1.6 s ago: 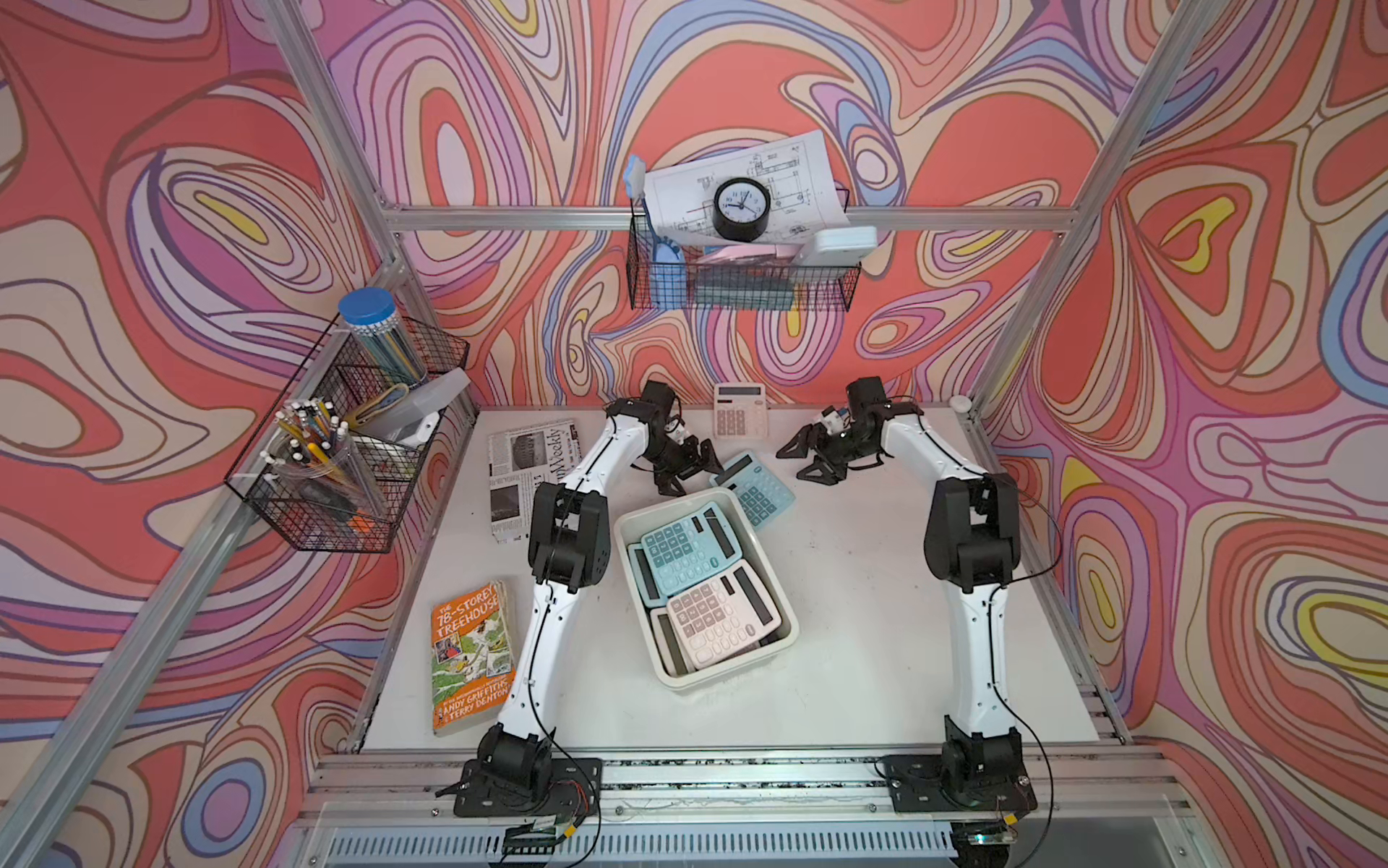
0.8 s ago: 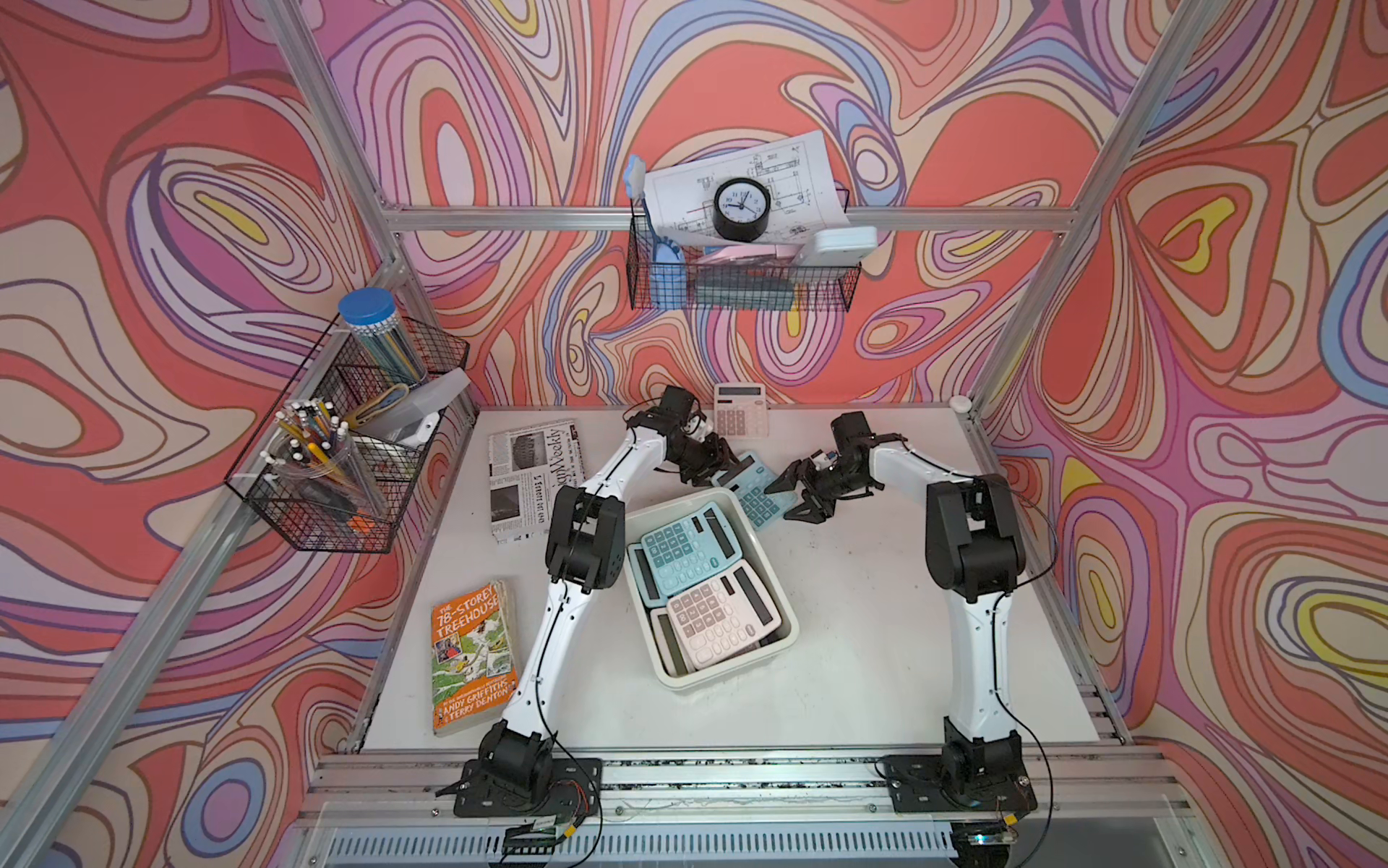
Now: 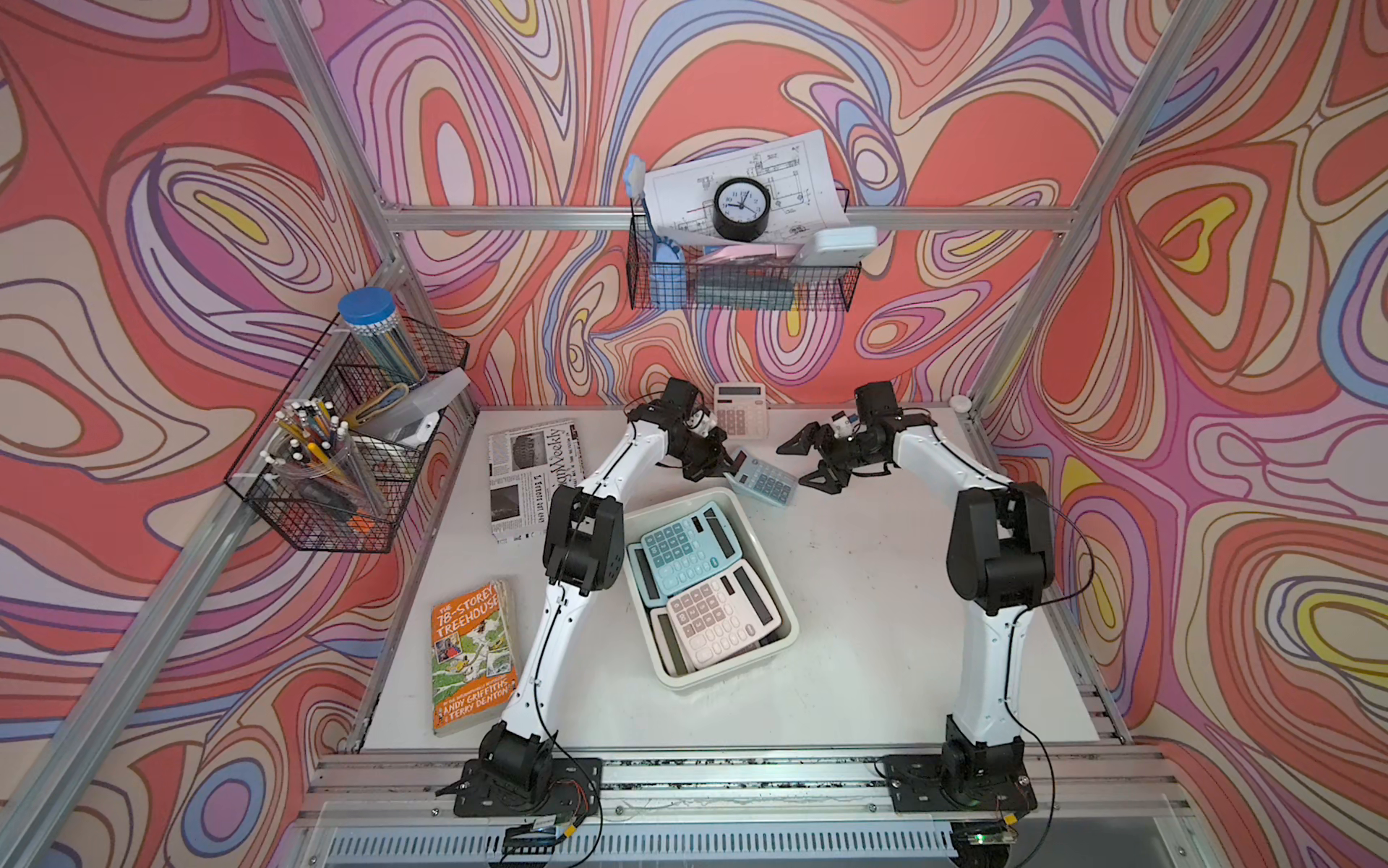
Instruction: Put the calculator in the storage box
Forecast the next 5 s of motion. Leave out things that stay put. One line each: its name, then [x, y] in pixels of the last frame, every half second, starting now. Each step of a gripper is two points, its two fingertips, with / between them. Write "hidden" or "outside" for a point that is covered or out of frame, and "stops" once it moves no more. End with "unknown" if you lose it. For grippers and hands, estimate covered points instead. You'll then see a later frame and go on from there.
light blue calculator: [763, 480] [769, 463] [772, 450] [772, 450] [763, 461] [729, 488] [699, 515] [680, 538] [674, 548] stops
robot's left gripper: [738, 469]/[738, 468] [738, 443]/[739, 443] [743, 449]/[744, 449] [743, 450]/[743, 449] [705, 459]/[733, 433] [629, 485]/[666, 448] [601, 522]/[638, 482] [595, 534]/[633, 493] [598, 537]/[636, 498] [600, 542]/[638, 503] [610, 542]/[645, 503]
robot's right gripper: [780, 452]/[800, 481] [804, 433]/[825, 465] [798, 417]/[806, 442] [794, 440]/[795, 447] [786, 443]/[788, 448] [745, 454]/[747, 458] [713, 486]/[717, 489] [686, 502]/[690, 505] [676, 512]/[692, 522] [683, 494]/[706, 504] [692, 515]/[712, 520]

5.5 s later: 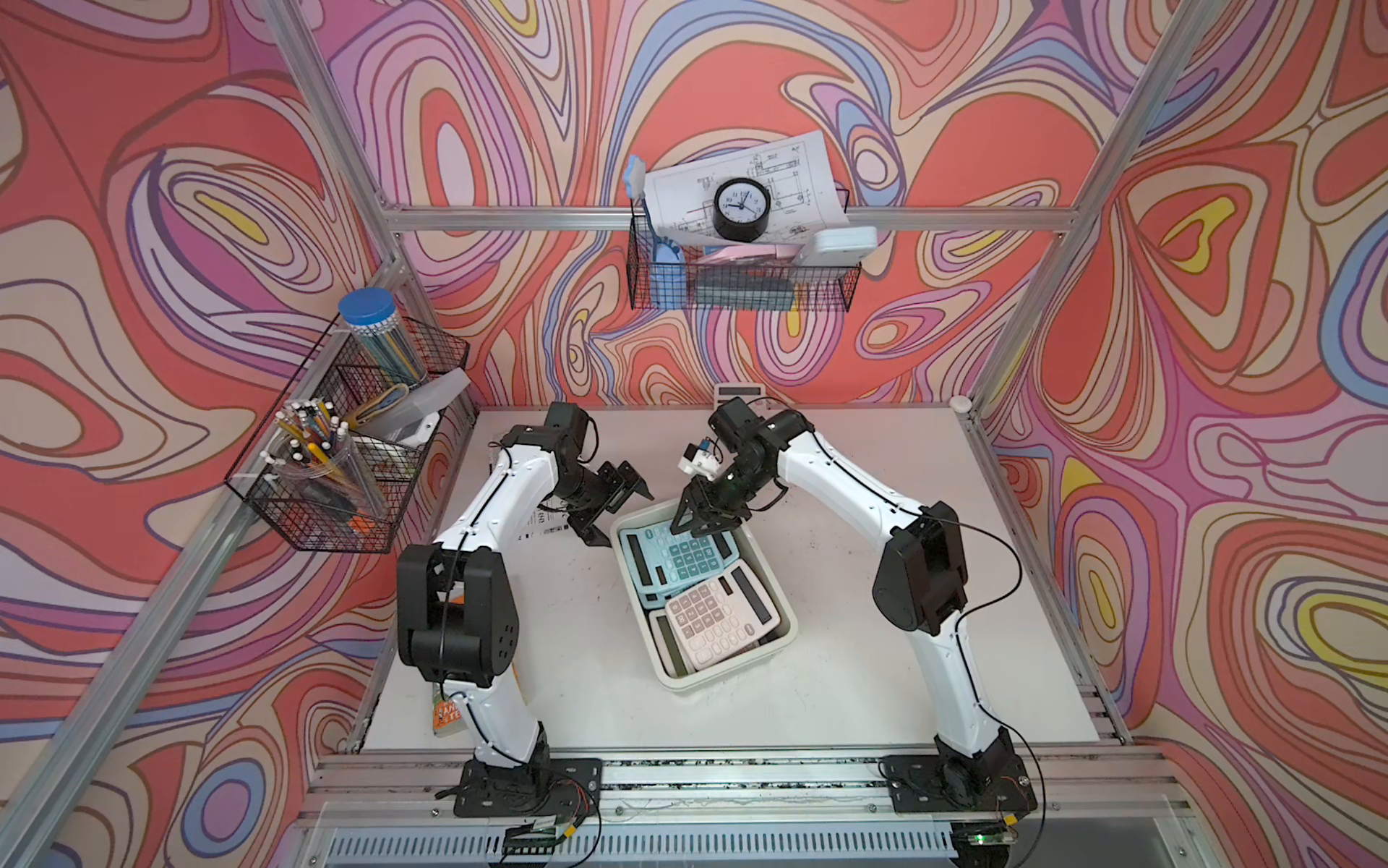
robot's left gripper: [618, 537]/[651, 498] [633, 493]/[660, 454] [666, 462]/[679, 422] [688, 456]/[696, 419] [716, 438]/[719, 413] [718, 437]/[720, 426] [724, 437]/[724, 437] [726, 442]/[727, 433] [692, 451]/[705, 413] [672, 455]/[697, 418] [669, 454]/[697, 417]
robot's right gripper: [675, 531]/[694, 534] [730, 455]/[748, 468] [762, 419]/[772, 439] [776, 414]/[782, 434] [766, 409]/[771, 427] [742, 414]/[746, 430] [740, 417]/[742, 430] [741, 427]/[742, 433] [754, 435]/[754, 441] [771, 416]/[771, 422] [769, 427]/[769, 434]

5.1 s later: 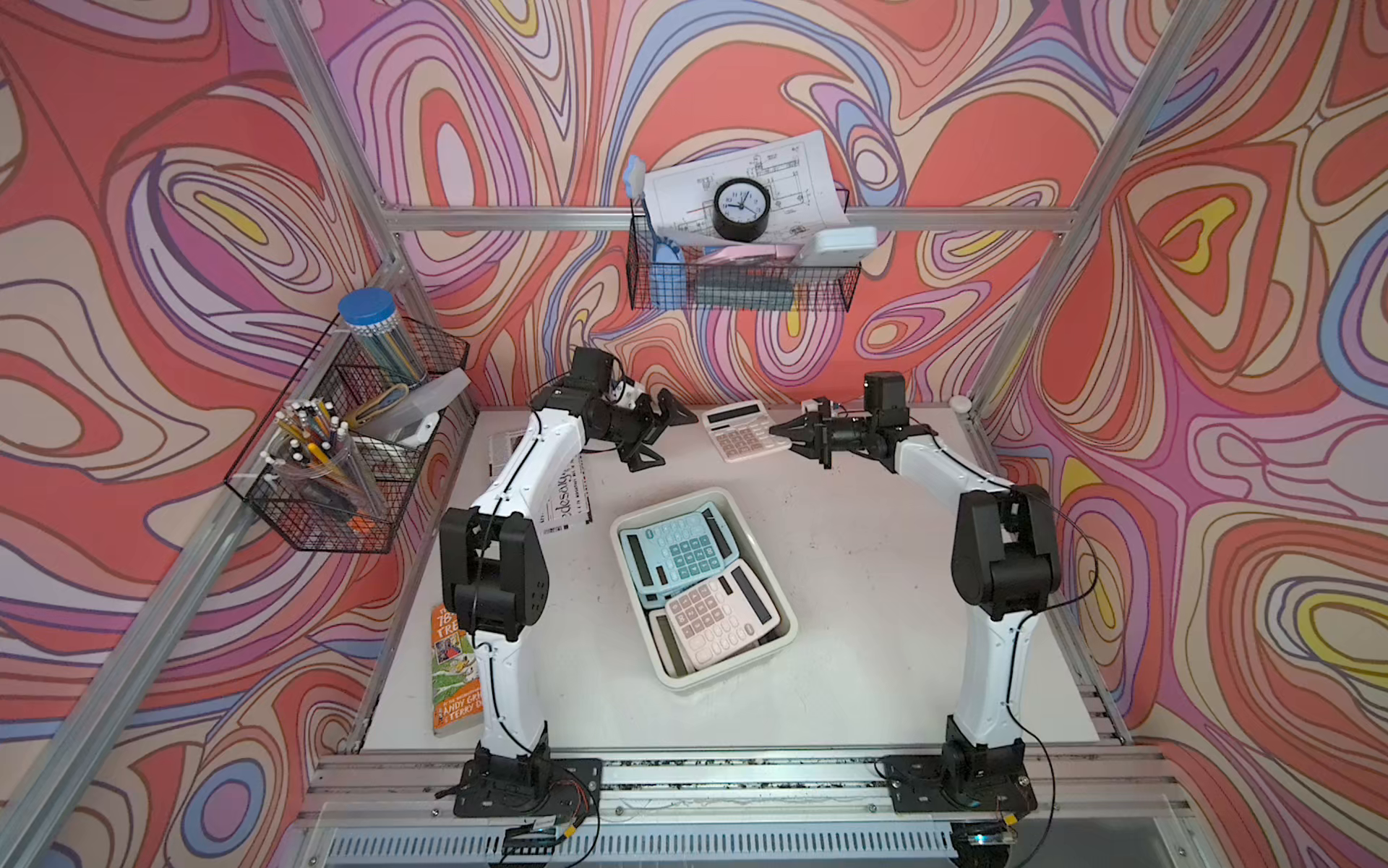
pink calculator: [742, 432] [746, 449] [733, 467] [738, 465] [743, 464] [734, 449] [731, 439] [729, 443] [714, 493] [699, 562] [702, 585]
robot's left gripper: [668, 455]/[696, 419] [681, 447]/[699, 423] [699, 453]/[711, 439] [710, 449]/[710, 448] [712, 449]/[713, 448] [693, 434]/[694, 433] [695, 428]/[696, 427] [675, 442]/[705, 410] [611, 464]/[644, 422] [612, 480]/[645, 438] [613, 481]/[646, 439]
robot's right gripper: [771, 432]/[771, 439] [774, 450]/[775, 457] [761, 466]/[763, 473] [766, 465]/[767, 473] [755, 454]/[762, 483] [759, 431]/[764, 464] [751, 440]/[752, 448] [751, 445]/[752, 450] [753, 487]/[755, 492] [730, 565]/[733, 568] [732, 585]/[735, 588]

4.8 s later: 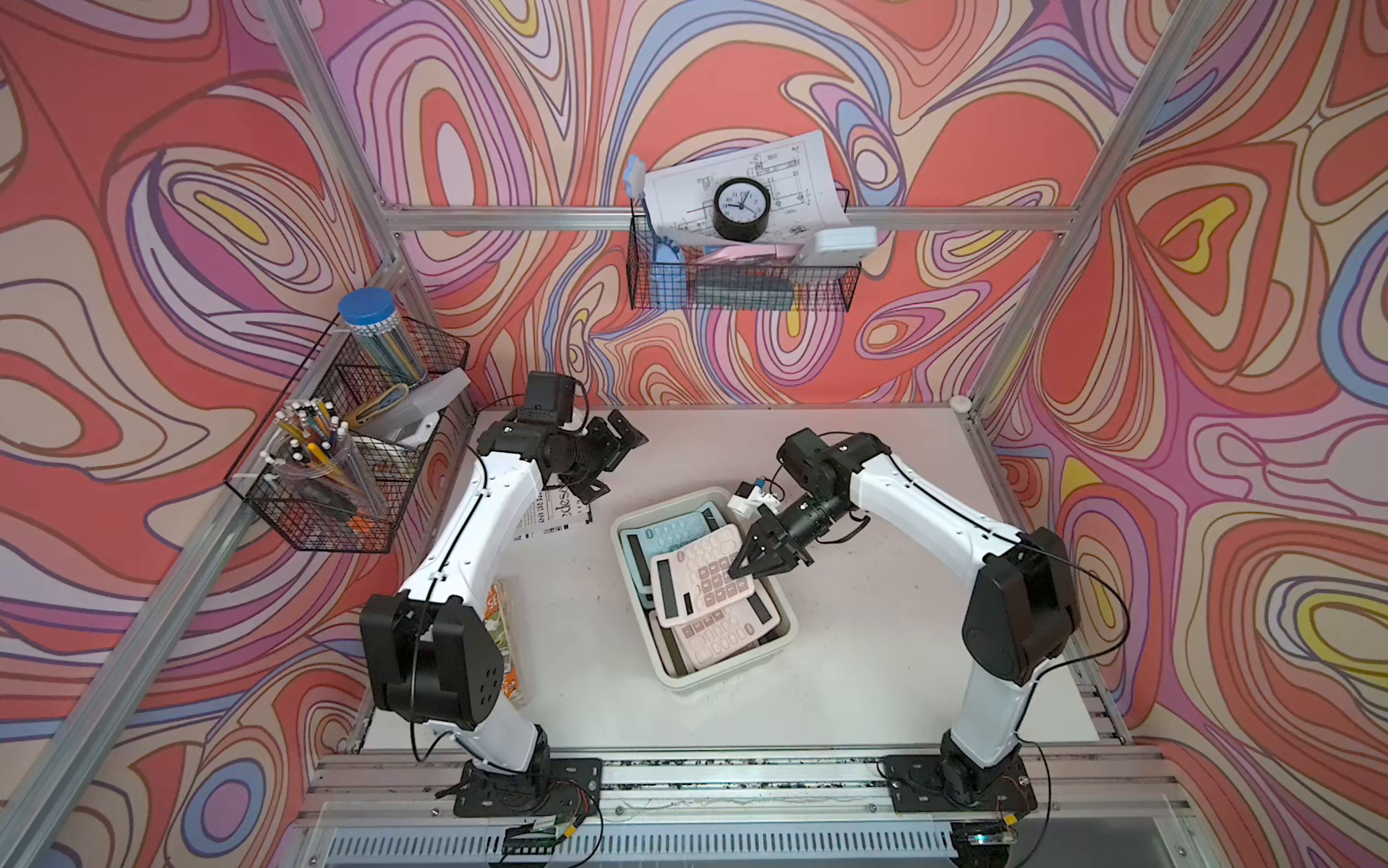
light blue calculator: [677, 551] [677, 551] [677, 551] [677, 551] [677, 551] [677, 551] [701, 544] [714, 540] stops
pink calculator: [701, 575] [705, 599] [708, 613] [709, 621] [709, 623] [709, 623] [721, 621] stops
white storage box: [705, 588] [705, 588] [705, 588] [705, 588] [705, 588] [705, 588] [724, 585] [734, 582] stops
light blue calculator: [690, 551] [690, 551] [690, 551] [690, 551] [690, 551] [690, 551] [712, 546] [725, 542] stops
pink calculator: [722, 616] [722, 616] [722, 616] [722, 616] [722, 616] [722, 616] [738, 615] [746, 612] stops
robot's left gripper: [612, 481]/[645, 439] [615, 481]/[647, 439] [615, 481]/[648, 439] [614, 488]/[647, 446] [600, 516]/[636, 473] [598, 582]/[635, 535] [647, 564]/[682, 518] [670, 550]/[705, 507] [665, 525]/[703, 484] [653, 473]/[698, 438] [612, 473]/[667, 453]
robot's right gripper: [733, 576]/[737, 579] [733, 596]/[736, 599] [729, 607]/[742, 612] [739, 591]/[759, 592] [741, 593]/[757, 593] [746, 527]/[770, 534] [753, 514]/[776, 526] [774, 514]/[797, 529] [780, 500]/[809, 519] [786, 427]/[828, 448] [826, 419]/[878, 430]

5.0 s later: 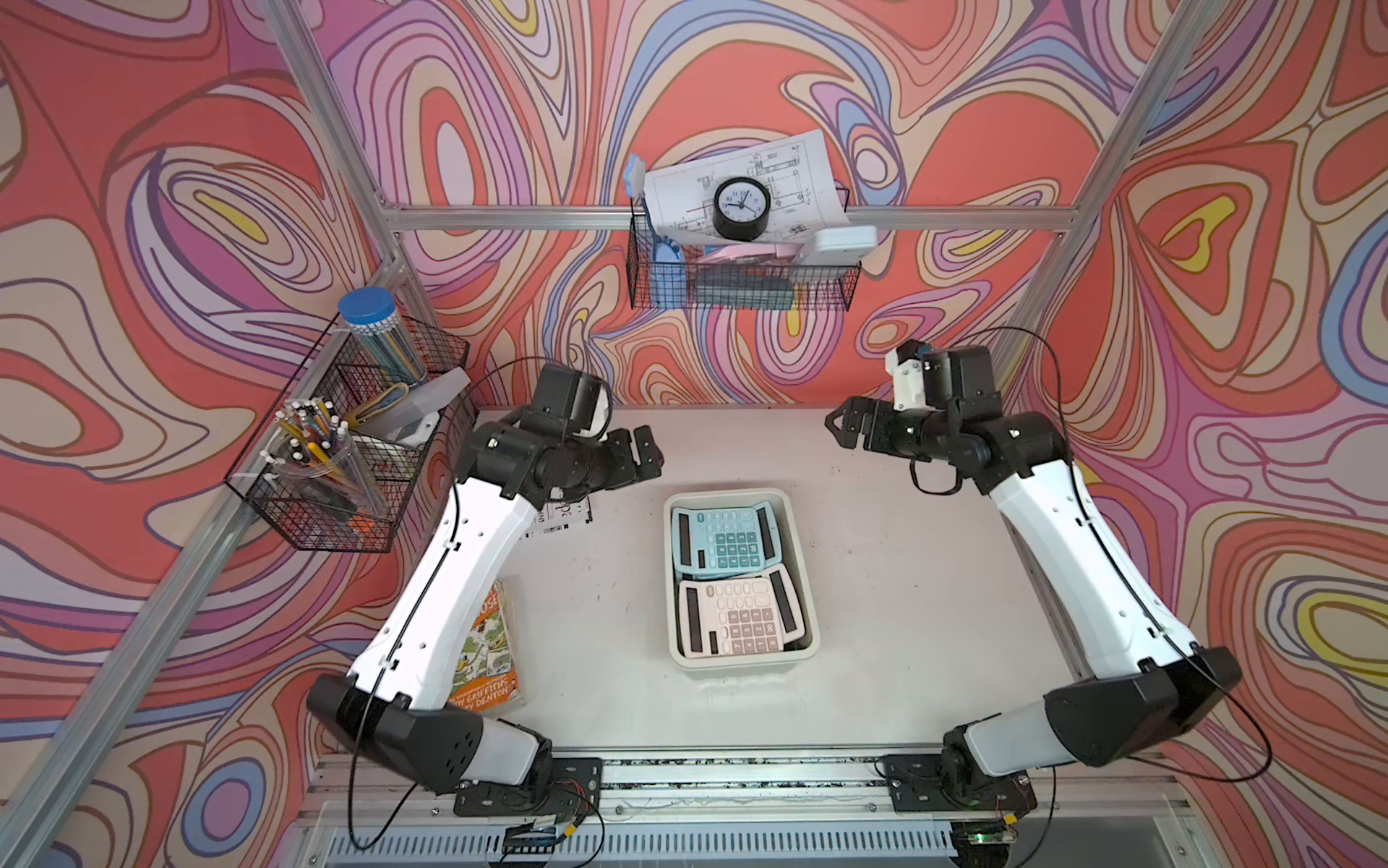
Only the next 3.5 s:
robot's left gripper: [607, 478]/[663, 458] [571, 550]/[627, 537] [572, 598]/[621, 589] [563, 553]/[614, 543] [529, 548]/[581, 537] [532, 546]/[583, 539] [541, 535]/[592, 537] [548, 521]/[597, 525]
robot's right gripper: [830, 421]/[882, 432] [870, 476]/[927, 482] [901, 508]/[957, 510] [878, 512]/[934, 519] [900, 517]/[955, 531] [904, 516]/[957, 530] [896, 510]/[948, 521] [877, 494]/[928, 499]

